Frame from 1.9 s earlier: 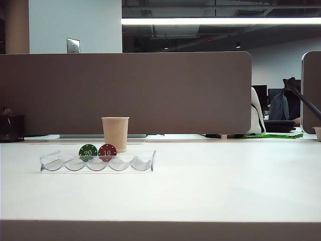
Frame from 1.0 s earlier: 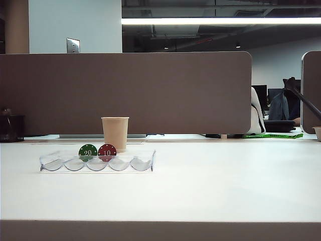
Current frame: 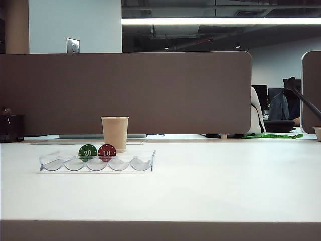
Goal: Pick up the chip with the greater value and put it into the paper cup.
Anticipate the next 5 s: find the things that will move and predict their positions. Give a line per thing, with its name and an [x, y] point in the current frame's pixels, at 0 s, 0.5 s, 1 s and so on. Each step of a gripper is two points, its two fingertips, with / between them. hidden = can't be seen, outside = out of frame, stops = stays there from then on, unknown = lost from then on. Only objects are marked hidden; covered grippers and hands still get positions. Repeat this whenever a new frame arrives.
robot's left gripper: outside [8, 40]/[9, 40] [26, 15]/[27, 15] [43, 79]/[44, 79] [57, 93]/[57, 93] [71, 97]/[72, 98] [78, 108]/[78, 109] [77, 120]/[77, 121] [83, 122]/[82, 124] [86, 118]/[85, 121] [92, 120]/[91, 122]
robot's right gripper: outside [300, 1]/[300, 1] [205, 50]/[205, 50] [143, 66]/[143, 66] [149, 89]/[149, 89] [141, 88]/[141, 88] [144, 94]/[144, 94] [144, 95]/[144, 95] [143, 97]/[143, 97] stops

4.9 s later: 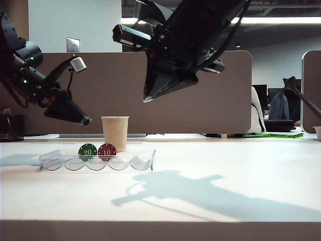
robot's left gripper: [90, 121]/[89, 124] [92, 120]/[91, 121] [87, 127]/[86, 126] [86, 130]/[84, 131] [88, 131]/[86, 133] [92, 138]/[90, 139] [93, 144]/[90, 146] stops

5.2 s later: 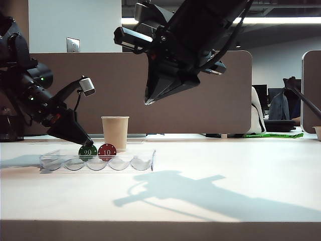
green 20 poker chip: [88, 153] [88, 153] [88, 153] [88, 153] [88, 153] [89, 147] [92, 133] [98, 115] [107, 98] [111, 91] [112, 96]
robot's left gripper: [93, 145]/[92, 146] [93, 145]/[93, 146] [92, 146]/[92, 147] [92, 146]/[92, 146] [92, 146]/[92, 146] [92, 144]/[92, 145] [96, 127]/[96, 127] [100, 109]/[100, 109] [109, 91]/[110, 91] [112, 81]/[113, 82] [115, 92]/[115, 93]

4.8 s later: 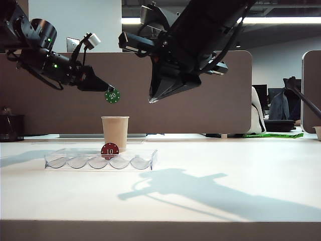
robot's left gripper: [113, 89]/[114, 89] [114, 91]/[116, 92] [114, 88]/[115, 88] [98, 63]/[99, 63] [76, 56]/[77, 56] [58, 42]/[59, 42] [33, 10]/[34, 10] [13, 5]/[14, 5] outside outside outside
robot's right gripper: [149, 98]/[149, 98] [149, 98]/[149, 98] [157, 91]/[157, 91] [205, 66]/[205, 66] [269, 45]/[269, 45] outside outside outside outside stops

